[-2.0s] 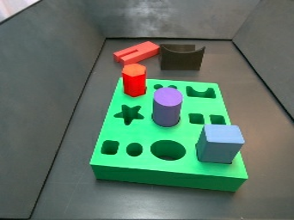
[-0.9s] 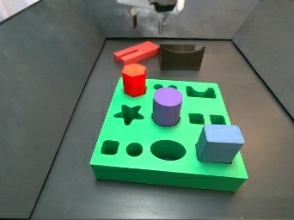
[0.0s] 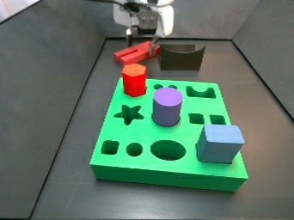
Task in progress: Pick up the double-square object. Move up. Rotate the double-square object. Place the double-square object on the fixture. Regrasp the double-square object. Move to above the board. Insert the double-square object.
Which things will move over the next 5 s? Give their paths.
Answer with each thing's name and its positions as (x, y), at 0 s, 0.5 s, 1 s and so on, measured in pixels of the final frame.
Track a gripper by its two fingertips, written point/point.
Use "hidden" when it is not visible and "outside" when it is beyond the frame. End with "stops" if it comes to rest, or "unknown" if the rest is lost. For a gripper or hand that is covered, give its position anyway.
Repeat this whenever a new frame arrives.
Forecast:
red double-square block: (137, 53) (137, 53) (136, 54) (136, 52) (134, 44) (132, 35) (131, 27) (130, 24) stops
gripper: (151, 55)/(132, 48) (149, 59)/(131, 51) (143, 58)/(135, 55) (142, 57)/(134, 54) (145, 55)/(137, 52) (144, 43)/(136, 40) (137, 29)/(129, 27) (135, 28)/(129, 25) (133, 29)/(131, 25) (131, 29)/(133, 25) (129, 29)/(135, 25)

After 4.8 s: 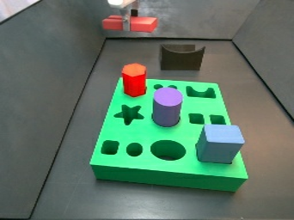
red double-square block: (130, 24) (131, 24) (131, 24) (130, 24) (130, 25) (130, 37) (130, 48) (131, 50) (131, 53) stops
gripper: (130, 29)/(134, 25) (128, 28)/(136, 26) (127, 28)/(137, 26) (126, 27)/(138, 26) (126, 27)/(138, 27) (126, 40)/(137, 40) (127, 51)/(138, 51) (121, 53)/(145, 53) (120, 41)/(146, 40) (119, 26)/(146, 25) (120, 31)/(144, 27)

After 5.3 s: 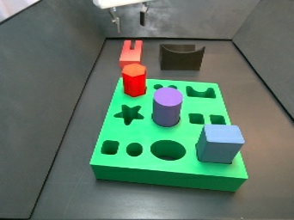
gripper: (121, 32)/(142, 26) (124, 33)/(139, 25) (129, 34)/(135, 25) (134, 34)/(130, 25) (138, 33)/(126, 25) (142, 32)/(123, 26) (144, 31)/(120, 27) (145, 29)/(119, 29) (144, 36)/(118, 36) (144, 48)/(119, 47) (144, 56)/(120, 55)

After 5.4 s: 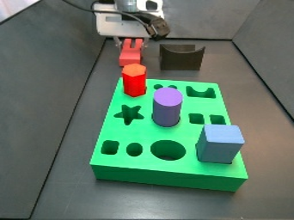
red double-square block: (131, 53) (130, 39) (129, 24) (129, 9) (128, 1) (141, 2) (155, 3) (169, 5) (181, 2) (185, 4) (185, 9)
gripper: (138, 56)/(127, 55) (138, 44)/(127, 44) (139, 30)/(127, 30) (138, 15)/(126, 15) (139, 0)/(126, 1) (151, 3)/(138, 3) (165, 5)/(152, 6) (177, 7)/(163, 8) (189, 5)/(174, 7) (195, 6)/(181, 7) (193, 13)/(179, 14)

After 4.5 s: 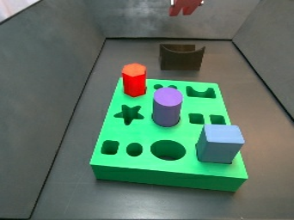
red double-square block: (185, 4) (185, 9) (185, 30) (185, 45) (184, 48) stops
gripper: (195, 6)/(181, 7) (193, 13)/(179, 14) (191, 39)/(178, 39) (190, 50)/(178, 50) (198, 50)/(171, 50) (203, 32)/(174, 32) (209, 11)/(177, 11) outside outside outside outside

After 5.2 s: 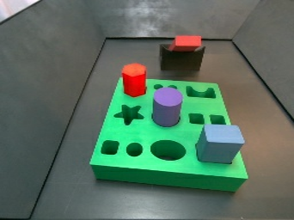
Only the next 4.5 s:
red double-square block: (184, 48) (184, 48) (184, 48) (184, 48) (184, 48) (182, 42) (182, 29) (179, 9) (174, 1) (164, 0)
gripper: outside outside outside (209, 4)/(176, 4) (204, 30)/(174, 31) (193, 44)/(180, 45) (191, 24)/(178, 25) outside outside outside

